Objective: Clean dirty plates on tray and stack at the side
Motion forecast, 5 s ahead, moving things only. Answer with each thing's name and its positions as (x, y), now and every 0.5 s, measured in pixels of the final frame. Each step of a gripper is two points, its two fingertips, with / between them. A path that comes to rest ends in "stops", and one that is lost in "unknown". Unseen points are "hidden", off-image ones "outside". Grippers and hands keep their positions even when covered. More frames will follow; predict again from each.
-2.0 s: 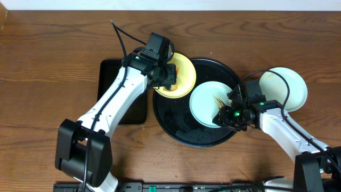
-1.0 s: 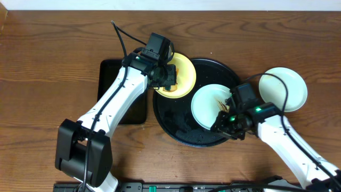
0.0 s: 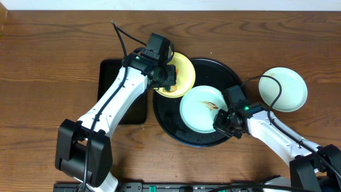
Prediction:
yellow and green sponge: (171, 81) (171, 81) (200, 94) (213, 100) (209, 104) (202, 106) (185, 99) (162, 82) (136, 80) (126, 89) (120, 95)
robot's left gripper: (168, 80)/(169, 80) (169, 81)/(170, 81) (197, 94)/(198, 94) (211, 99)/(212, 100) (214, 106)/(215, 107) (196, 104)/(197, 104) (185, 94)/(186, 94) (157, 80)/(158, 80) (127, 76)/(128, 76) (122, 92)/(123, 92) (127, 94)/(128, 94)
robot's right gripper: (216, 128)/(219, 129) (225, 119)/(225, 119) (227, 115)/(227, 115) (227, 117)/(227, 117) (227, 117)/(227, 117) (227, 118)/(227, 118) (227, 117)/(228, 118) stops

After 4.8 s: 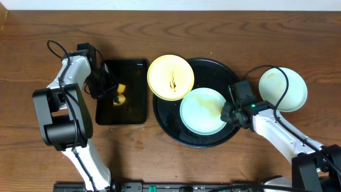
pale blue plate: (204, 111) (204, 112) (205, 112) (205, 112) (213, 102) (222, 91) (231, 79) (229, 79) (253, 77) (278, 77) (280, 82)
yellow and green sponge: (119, 94) (121, 95) (123, 95) (125, 96) (128, 97) (131, 97) (134, 98) stops
black rectangular water tray: (122, 92) (120, 91) (117, 91) (115, 91) (118, 92) (121, 92) (124, 93) stops
robot's left gripper: (117, 95)/(118, 95) (128, 95)/(129, 95) (119, 92)/(120, 92) (124, 94)/(125, 94) (130, 96)/(131, 96) (133, 96)/(134, 96) stops
robot's right gripper: (227, 115)/(229, 115) (227, 115)/(229, 116) (227, 116)/(229, 117) (228, 117)/(228, 117) (230, 106)/(230, 106) (245, 86)/(245, 86) (250, 68)/(250, 68) (243, 68)/(243, 68) (271, 69)/(271, 69) (319, 84)/(319, 84) (312, 88)/(314, 88)

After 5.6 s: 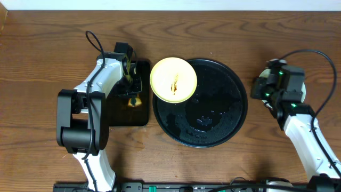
yellow plate: (173, 80) (173, 80) (173, 80) (173, 80) (173, 80) (177, 90) (196, 90) (200, 92) stops
yellow and green sponge: (134, 98) (134, 98) (134, 98) (134, 98) (134, 98) (134, 98) (133, 94) (130, 82) (126, 67) (118, 45) (117, 43)
robot's left gripper: (134, 96)/(135, 96) (134, 96)/(135, 96) (134, 96)/(135, 96) (134, 96)/(135, 96) (134, 96)/(135, 96) (134, 96)/(135, 96) (133, 96)/(135, 96) (128, 82)/(129, 82) (125, 63)/(126, 63) (114, 49)/(115, 49) (111, 43)/(112, 43)
robot's right gripper: (253, 80)/(255, 80) (233, 62)/(246, 60) (207, 59)/(221, 56) (194, 78)/(203, 76) (194, 85)/(195, 85) (200, 88)/(200, 88) (222, 89)/(222, 89) stops

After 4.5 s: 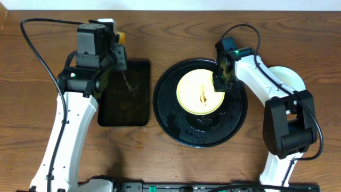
yellow plate: (200, 92) (200, 92) (200, 92) (200, 92) (199, 92) (194, 95) (190, 98) stops
yellow and green sponge: (118, 45) (117, 43) (119, 49) (127, 79) (136, 82) (163, 86) (186, 95) (193, 100) (197, 101) (194, 102) (186, 106)
robot's left gripper: (114, 49)/(115, 49) (111, 43)/(112, 43) (116, 52)/(117, 52) (125, 80)/(126, 80) (136, 82)/(137, 82) (170, 83)/(171, 83) (183, 95)/(184, 96) (192, 100)/(193, 100) (196, 102)/(197, 102) (185, 96)/(186, 96) (184, 108)/(185, 108)
robot's right gripper: (223, 89)/(223, 89) (223, 89)/(223, 89) (223, 89)/(223, 89) (224, 89)/(224, 89) (222, 89)/(222, 89) (212, 93)/(212, 93) (213, 97)/(213, 97) stops

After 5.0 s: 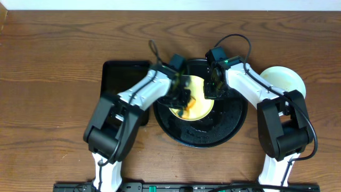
yellow plate: (190, 98) (188, 97) (187, 97) (188, 98) (188, 98) (188, 98) (188, 98) (188, 98) (190, 96) (202, 85) (213, 76)
yellow and green sponge: (186, 106) (174, 93) (163, 78) (136, 75) (127, 88) (125, 93) (132, 92) (127, 92) stops
robot's left gripper: (184, 108)/(185, 108) (173, 92)/(174, 92) (163, 79)/(164, 79) (130, 73)/(131, 73) (127, 86)/(128, 86) (118, 93)/(119, 93) (127, 94)/(128, 94) (116, 92)/(127, 89) (105, 86)/(124, 81) stops
robot's right gripper: (213, 97)/(213, 97) (213, 98)/(213, 98) (210, 98)/(210, 98) (209, 98)/(212, 99) (209, 98)/(212, 98) (209, 98)/(212, 98) (209, 98)/(212, 99) (209, 98)/(212, 99) (209, 94)/(209, 94) (223, 78)/(223, 78) (239, 66)/(239, 66)

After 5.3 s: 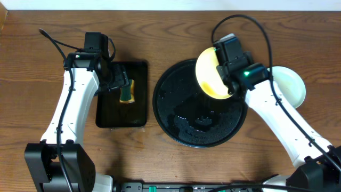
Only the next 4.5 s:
yellow plate: (216, 73) (208, 71) (230, 66) (252, 62) (267, 73) (280, 88) stops
robot's left gripper: (104, 88)/(124, 82) (104, 88)/(124, 82) (104, 88)/(124, 82) (104, 88)/(124, 82) (104, 88)/(124, 82) (104, 88)/(124, 82) (107, 82)/(127, 79) (107, 105)/(129, 102) (100, 108)/(123, 106) (93, 114)/(118, 113)
robot's right gripper: (237, 62)/(237, 62) (223, 61)/(223, 61) (226, 58)/(226, 58) (273, 60)/(273, 60) (308, 83)/(308, 83) (291, 81)/(301, 87) (234, 75)/(257, 74) (230, 94)/(254, 95) (243, 101)/(271, 100) (248, 105)/(278, 104)

